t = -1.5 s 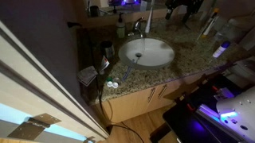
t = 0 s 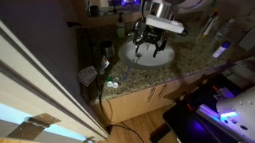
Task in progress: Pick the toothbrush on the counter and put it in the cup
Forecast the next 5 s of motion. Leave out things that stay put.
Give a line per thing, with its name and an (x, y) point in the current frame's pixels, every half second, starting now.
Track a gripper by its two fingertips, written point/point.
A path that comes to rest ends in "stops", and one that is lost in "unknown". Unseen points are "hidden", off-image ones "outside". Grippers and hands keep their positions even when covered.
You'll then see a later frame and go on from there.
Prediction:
blue toothbrush: (128, 71) (128, 71) (128, 71) (128, 71) (128, 71) (128, 71) (129, 69) (130, 62) (125, 43) (121, 25) (113, 26)
gripper: (153, 56)/(137, 53) (144, 64)/(131, 58) (142, 66)/(129, 60) (141, 65)/(129, 60) (139, 68)/(127, 63) (135, 67)/(128, 65) (132, 66)/(131, 66) (132, 55)/(131, 55) (125, 20)/(124, 20) (120, 10)/(119, 9) (111, 11)/(110, 10)

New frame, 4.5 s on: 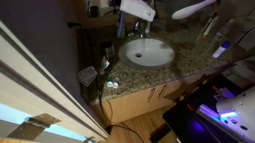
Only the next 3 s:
blue toothbrush: (120, 23) (113, 26) (111, 30) (107, 36) (108, 39) (109, 43) (110, 44)
gripper: (119, 9)/(118, 9) (112, 10)/(110, 10) (108, 14)/(107, 13) (103, 19)/(102, 19) (104, 23)/(103, 23) (110, 33)/(106, 33) (120, 40)/(109, 41)

